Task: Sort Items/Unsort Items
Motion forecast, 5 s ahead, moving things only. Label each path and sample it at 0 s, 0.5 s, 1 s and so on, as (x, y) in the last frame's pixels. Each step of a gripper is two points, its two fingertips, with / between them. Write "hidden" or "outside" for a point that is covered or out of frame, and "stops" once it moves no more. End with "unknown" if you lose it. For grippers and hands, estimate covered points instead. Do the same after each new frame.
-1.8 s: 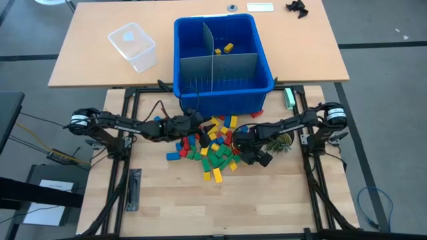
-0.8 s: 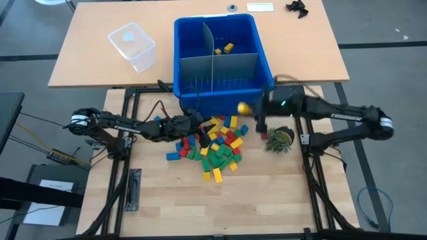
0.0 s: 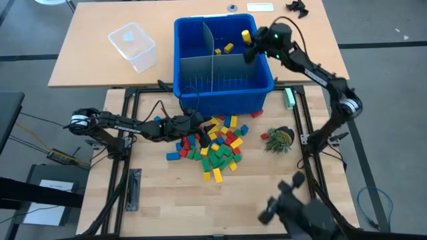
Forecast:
yellow cylinder block: (246, 37) (233, 47) (226, 52) stops
yellow rectangular block: (237, 143) (237, 143) (237, 143) (237, 143) (237, 143) (237, 143) (235, 137) (234, 131) (236, 111) (243, 70) (245, 41)
robot's right gripper: (243, 41)/(247, 37) (243, 29)/(253, 22) (238, 71)/(242, 60) (240, 121)/(239, 109) (240, 144)/(236, 134) (240, 148)/(236, 140) (238, 147)/(235, 140) (241, 142)/(240, 137) (233, 106)/(234, 99) (243, 53)/(247, 49) (245, 36)/(252, 32)

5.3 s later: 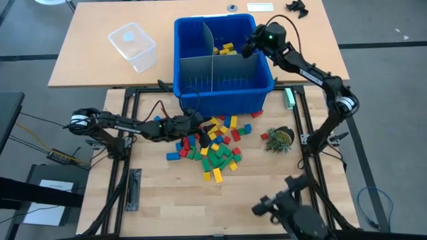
small yellow block: (224, 130) (224, 130) (224, 130) (224, 130) (224, 130) hidden hidden hidden hidden hidden (233, 105)
robot's right gripper: (244, 37)/(254, 30) (233, 85)/(235, 75) (229, 116)/(226, 105) (226, 124)/(222, 115) (227, 124)/(224, 116) (229, 136)/(226, 128) (227, 135)/(223, 128) (227, 134)/(222, 124) (225, 135)/(221, 128) (226, 131)/(224, 126) (229, 105)/(231, 98)

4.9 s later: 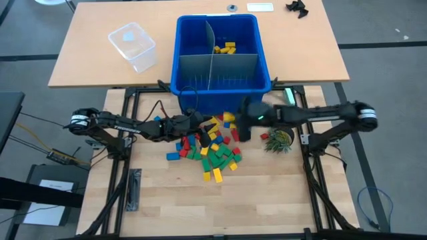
small yellow block: (229, 117) (248, 56) (248, 39) hidden hidden hidden hidden hidden hidden hidden hidden
robot's right gripper: (227, 119)/(227, 113) (245, 57)/(250, 53) (245, 41)/(250, 38) (243, 45)/(252, 36) (235, 100)/(237, 88) (233, 127)/(235, 116) (233, 125)/(235, 117) (233, 126)/(234, 123) (238, 136)/(238, 133) (236, 131)/(238, 126) (235, 132)/(242, 125)

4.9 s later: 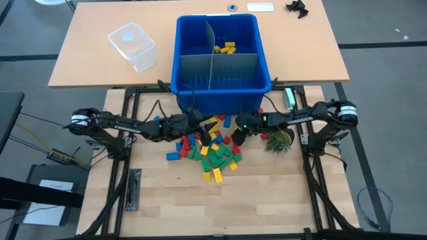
yellow rectangular block: (238, 124) (238, 125) (236, 124) (237, 115) (240, 102) (243, 89) (241, 74) (240, 59) hidden (244, 45) (244, 45)
robot's right gripper: (235, 132)/(242, 124) (234, 132)/(241, 126) (233, 127)/(239, 121) (236, 127)/(239, 123) (236, 124)/(238, 120) (244, 92)/(247, 88) (248, 41)/(253, 37) (241, 37)/(245, 34) (239, 37)/(247, 31) (235, 95)/(235, 83) (226, 137)/(224, 127)

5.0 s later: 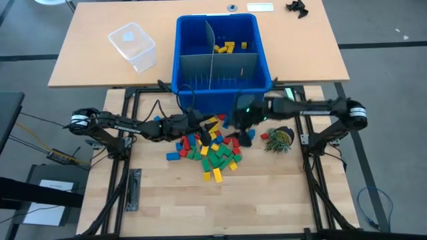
yellow cylinder block: (215, 147) hidden hidden hidden hidden (234, 96) (245, 45) (244, 33) (241, 44) (240, 48) (240, 48)
small red block: (226, 140) (231, 141) (236, 142) (240, 143) (241, 143) (241, 143) (241, 143) (241, 143) (241, 143) hidden hidden
small red block: (236, 151) (239, 151) (241, 151) (244, 151) (246, 151) (246, 151) (246, 151) (246, 151) (246, 151) hidden hidden
green rectangular block: (221, 151) hidden hidden hidden hidden (231, 149) stops
robot's right gripper: (226, 137)/(224, 127) (216, 152)/(216, 143) (215, 151)/(217, 143) (222, 150)/(222, 144) (224, 142)/(224, 137) (229, 98)/(231, 93) (240, 47)/(244, 42) (240, 36)/(246, 31) (234, 54)/(240, 44) (236, 128)/(234, 115) (244, 165)/(238, 154)

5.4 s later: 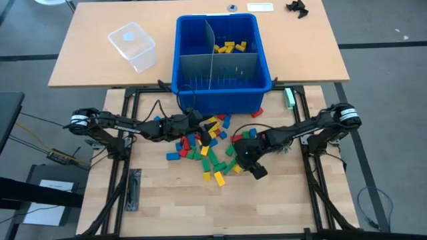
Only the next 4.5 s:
short yellow block: (207, 176) (207, 176) (207, 176) (207, 176) (212, 171) (217, 167) (236, 136) (242, 68) hidden hidden
robot's right gripper: (244, 171)/(239, 162) (230, 172)/(225, 163) (214, 177)/(211, 165) (206, 178)/(204, 170) (205, 174)/(205, 173) (215, 166)/(215, 165) (236, 134)/(236, 133) (243, 66)/(243, 65) (247, 32)/(248, 32) (245, 28)/(250, 25)

